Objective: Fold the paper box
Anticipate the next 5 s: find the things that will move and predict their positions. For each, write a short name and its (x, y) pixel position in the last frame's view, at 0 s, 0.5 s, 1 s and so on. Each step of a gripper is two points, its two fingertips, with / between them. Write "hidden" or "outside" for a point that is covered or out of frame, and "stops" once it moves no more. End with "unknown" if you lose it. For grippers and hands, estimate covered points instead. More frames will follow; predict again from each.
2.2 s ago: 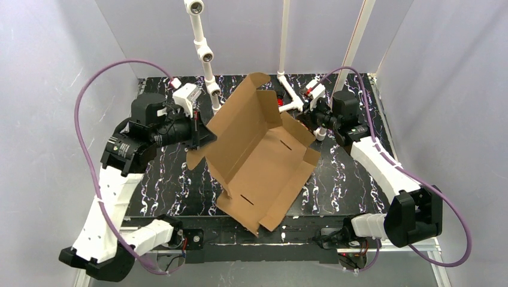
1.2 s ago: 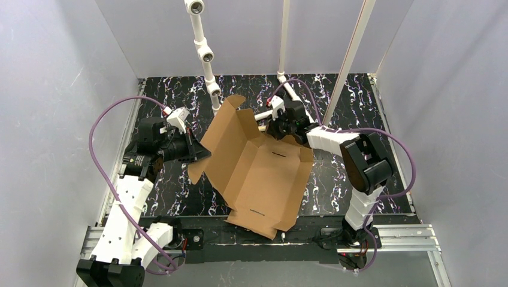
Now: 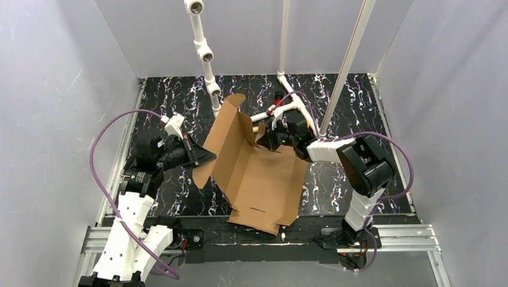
robot's left gripper: (215, 155)/(216, 154) (218, 159)/(219, 159) (219, 159)/(219, 159) (217, 164)/(218, 164) (217, 164)/(217, 164) (218, 164)/(218, 164) (219, 162)/(219, 162) (217, 158)/(218, 158) (212, 141)/(213, 142) stops
robot's right gripper: (257, 141)/(257, 141) (259, 143)/(259, 143) (252, 149)/(252, 149) (281, 149)/(281, 149) (315, 190)/(315, 190) (301, 181)/(301, 181) (288, 186)/(288, 186) (302, 175)/(302, 175) (301, 152)/(306, 139) (313, 149)/(325, 137) (315, 156)/(315, 155)

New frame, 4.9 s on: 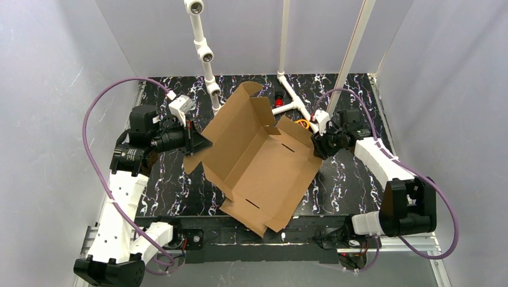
brown cardboard box: (253, 159) (252, 159) (251, 158) (251, 153) (251, 148) (252, 144) (241, 133) (245, 140) (243, 131) (239, 131) (239, 140)
robot's left gripper: (212, 142)/(212, 142) (212, 141)/(212, 141) (213, 138)/(214, 138) (211, 136)/(211, 136) (209, 134)/(210, 135) (203, 119)/(203, 120) (195, 114)/(196, 115) (215, 120)/(215, 120) (210, 107)/(211, 108) (210, 111)/(211, 112) (220, 137)/(221, 138)
robot's right gripper: (314, 154)/(321, 148) (312, 162)/(312, 162) (308, 173)/(312, 156) (304, 136)/(314, 118) (302, 130)/(312, 115) (301, 116)/(301, 116) (284, 104)/(284, 104) (289, 120)/(289, 120) (282, 105)/(282, 105) (281, 106)/(281, 106) (286, 117)/(286, 117)

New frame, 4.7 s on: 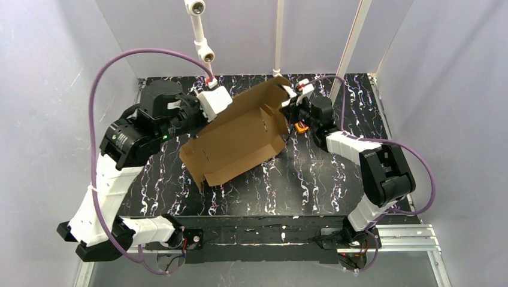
brown cardboard box: (238, 133) (240, 143) (241, 150) (241, 151) (239, 147) (238, 145) (244, 147) (247, 149) (245, 140) (242, 126) (243, 130)
small red and black cylinder: hidden (261, 98) (257, 98) (254, 98) (250, 98) (246, 98) hidden hidden hidden hidden hidden
robot's left gripper: (212, 113)/(212, 114) (221, 138)/(221, 139) (225, 149)/(226, 150) (223, 148)/(224, 149) (218, 140)/(218, 141) (214, 131)/(215, 132) (208, 128)/(209, 128) (208, 133)/(209, 133) (208, 113)/(209, 113) (216, 109)/(216, 109) (216, 114)/(217, 114)
robot's right gripper: (281, 108)/(281, 108) (286, 117)/(286, 117) (288, 121)/(288, 121) (288, 123)/(288, 123) (289, 124)/(289, 124) (290, 125)/(290, 125) (290, 126)/(290, 126) (289, 127)/(289, 127) (284, 114)/(284, 114) (285, 111)/(285, 111) (288, 118)/(288, 118)

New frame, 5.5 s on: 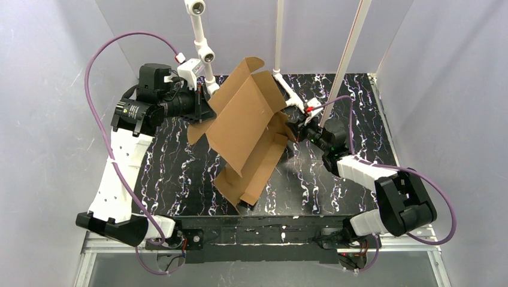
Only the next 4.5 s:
brown cardboard box: (243, 131) (243, 131) (244, 135) (245, 137) (247, 138) stops
robot's left gripper: (216, 114)/(217, 114) (217, 116)/(218, 116) (220, 121)/(221, 121) (219, 123)/(220, 123) (219, 124)/(219, 124) (219, 125)/(219, 126) (219, 126)/(219, 126) (218, 126)/(219, 126) (215, 124)/(215, 124) (214, 118)/(215, 118)
robot's right gripper: (286, 121)/(286, 121) (283, 127)/(283, 127) (279, 141)/(281, 139) (283, 144)/(286, 137) (292, 149)/(296, 135) (304, 145)/(308, 129) (307, 141)/(314, 126) (295, 133)/(300, 126) (295, 137)/(302, 128) (300, 124)/(300, 124)

